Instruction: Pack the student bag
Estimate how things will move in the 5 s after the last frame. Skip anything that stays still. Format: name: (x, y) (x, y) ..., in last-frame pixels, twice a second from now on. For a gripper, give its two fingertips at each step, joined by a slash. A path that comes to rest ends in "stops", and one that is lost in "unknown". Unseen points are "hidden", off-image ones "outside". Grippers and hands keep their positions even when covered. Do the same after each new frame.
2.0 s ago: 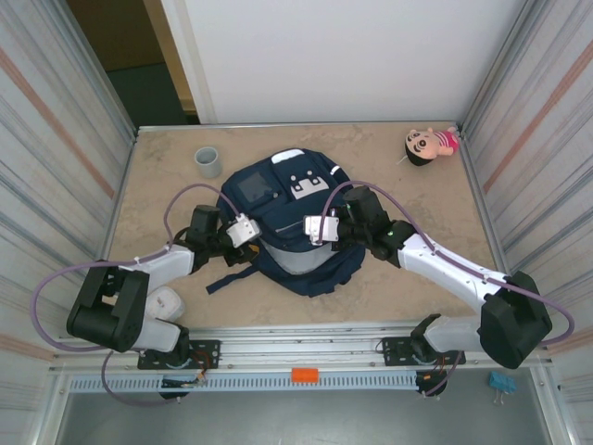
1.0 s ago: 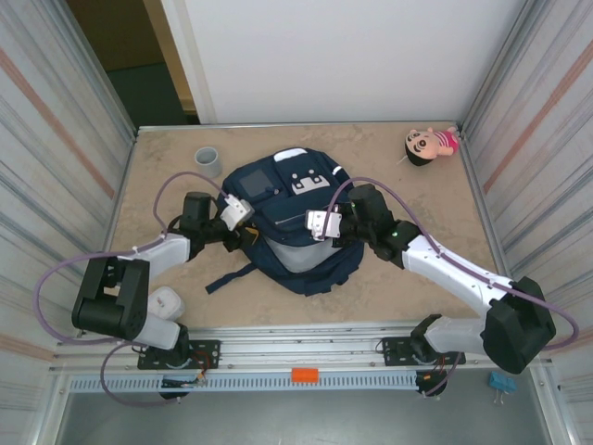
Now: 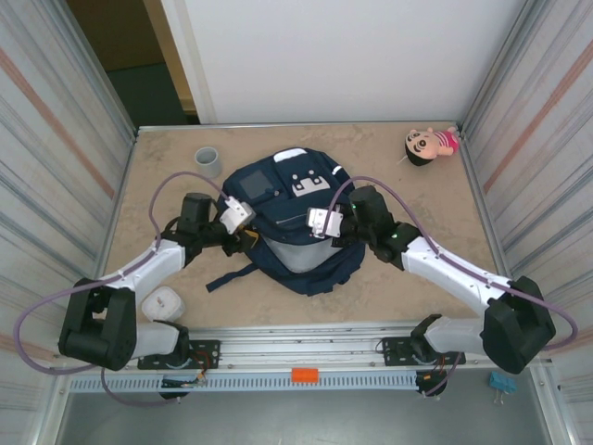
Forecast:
navy blue backpack: (293, 220) (298, 221) (301, 222) (302, 221) (304, 221) stops
robot's left gripper: (249, 224)/(257, 234) (254, 218)/(263, 234) (258, 221)/(264, 232) (267, 226)/(267, 227) (282, 242)/(282, 242) (286, 250)/(286, 250) (282, 254)/(282, 254) (285, 252)/(286, 253) (292, 261)/(292, 261) (309, 273)/(311, 280) (294, 247)/(299, 272)
robot's right gripper: (319, 215)/(319, 214) (328, 211)/(328, 209) (327, 211)/(327, 210) (328, 208)/(329, 207) (329, 209)/(329, 208) (332, 226)/(351, 213) (327, 264)/(342, 272) (329, 251)/(338, 261) (329, 246)/(332, 250) (325, 237)/(327, 239) (334, 238)/(335, 238)

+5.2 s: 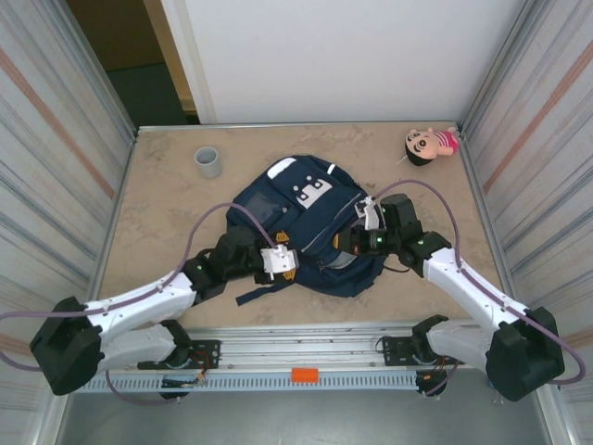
navy blue backpack: (308, 225) (308, 225) (302, 231) (296, 236) (296, 237) (294, 237) (292, 237) (287, 237) (285, 238) (292, 234) (301, 228)
robot's left gripper: (289, 240)/(295, 267) (302, 246)/(303, 252) (292, 258)/(293, 261) (300, 261)/(301, 264) (300, 259)/(302, 261) (299, 259)/(301, 261) (298, 256)/(300, 258) (279, 259)/(294, 269) (241, 282)/(260, 280) (229, 267)/(247, 258) (245, 228)/(263, 220)
robot's right gripper: (335, 238)/(336, 239) (334, 236)/(335, 237) (331, 236)/(335, 236) (337, 247)/(352, 243) (318, 262)/(334, 259) (325, 252)/(329, 252) (343, 245)/(344, 245) (341, 258)/(342, 257) (340, 264)/(341, 264) (321, 279)/(322, 279) (289, 279)/(290, 279)

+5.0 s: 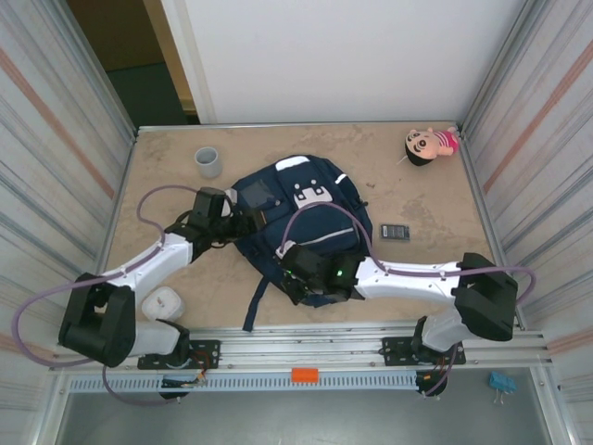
navy blue backpack: (302, 228) (292, 225) (292, 225) (292, 225) (291, 225) (287, 225) stops
robot's left gripper: (245, 226)/(263, 219) (238, 248)/(251, 239) (243, 267)/(253, 258) (248, 256)/(255, 248) (260, 252)/(261, 251) (249, 247)/(249, 247) (239, 243)/(239, 243) (230, 231)/(236, 226) (237, 255)/(248, 246) (253, 261)/(262, 254) (249, 249)/(250, 249)
robot's right gripper: (286, 278)/(287, 277) (268, 272)/(268, 272) (265, 272)/(266, 271) (265, 272)/(266, 271) (267, 271)/(268, 271) (283, 267)/(284, 266) (301, 265)/(302, 265) (282, 269)/(283, 268) (273, 267)/(274, 266) (273, 268)/(274, 267) (278, 262)/(279, 261)

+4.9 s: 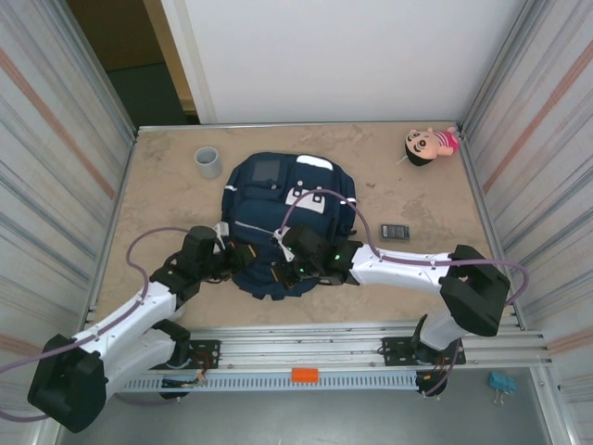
navy blue backpack: (287, 223) (277, 223) (273, 223) (276, 223) (278, 223) (279, 222) (280, 222) (279, 222) (278, 224) stops
robot's left gripper: (253, 252)/(254, 251) (237, 248)/(238, 248) (231, 244)/(244, 243) (244, 227)/(259, 243) (265, 235)/(272, 253) (280, 238)/(283, 253) (283, 246)/(283, 246) (278, 247)/(278, 247) (278, 249)/(278, 250) (280, 253)/(280, 254) (270, 240)/(276, 262)
robot's right gripper: (276, 266)/(277, 265) (294, 255)/(294, 255) (298, 256)/(298, 256) (297, 256)/(297, 256) (297, 255)/(297, 255) (302, 253)/(302, 253) (307, 249)/(308, 249) (326, 238)/(327, 238) (333, 224)/(334, 224) (332, 217)/(333, 218) (344, 209)/(354, 210)

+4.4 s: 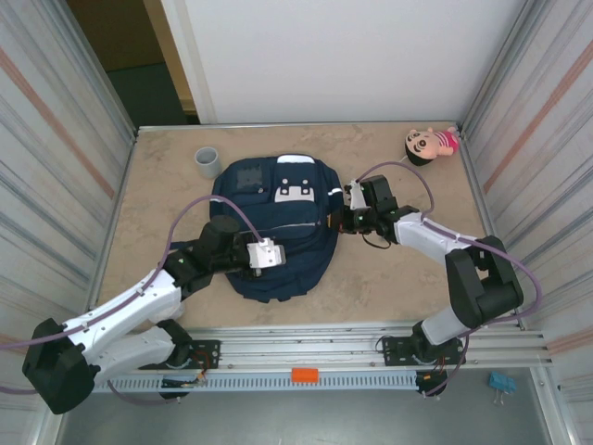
robot's left gripper: (280, 253)/(280, 253) (273, 243)/(277, 264) (263, 233)/(270, 254) (256, 230)/(263, 253) (261, 239)/(265, 263) (260, 237)/(264, 261) (258, 244)/(260, 250) (259, 243)/(260, 244) (257, 239)/(258, 240) (256, 237)/(256, 238) (246, 236)/(247, 237)
robot's right gripper: (333, 218)/(333, 218) (343, 206)/(354, 208) (338, 215)/(349, 215) (341, 215)/(353, 214) (341, 217)/(353, 215) (340, 216)/(352, 214) (341, 221)/(354, 218) (339, 219)/(354, 210) (332, 212)/(345, 202) (321, 214)/(331, 204) (317, 206)/(327, 200)

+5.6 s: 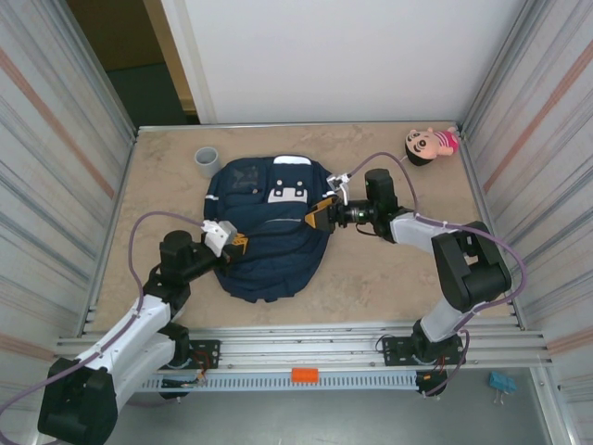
robot's left gripper: (246, 237)/(246, 238) (245, 237)/(246, 238) (246, 237)/(247, 238) (246, 237)/(247, 238) (247, 237)/(247, 238) (246, 236)/(247, 237) (245, 235)/(246, 236) (242, 234)/(243, 235) (242, 234)/(243, 235) (255, 235)/(256, 236) (259, 233)/(259, 234)
robot's right gripper: (307, 214)/(313, 207) (306, 222)/(309, 216) (306, 220)/(312, 209) (303, 225)/(307, 217) (305, 228)/(307, 224) (305, 224)/(306, 224) (302, 224)/(304, 222) (309, 221)/(310, 220) (306, 231)/(306, 230) (285, 239)/(285, 239) (284, 238)/(293, 227)

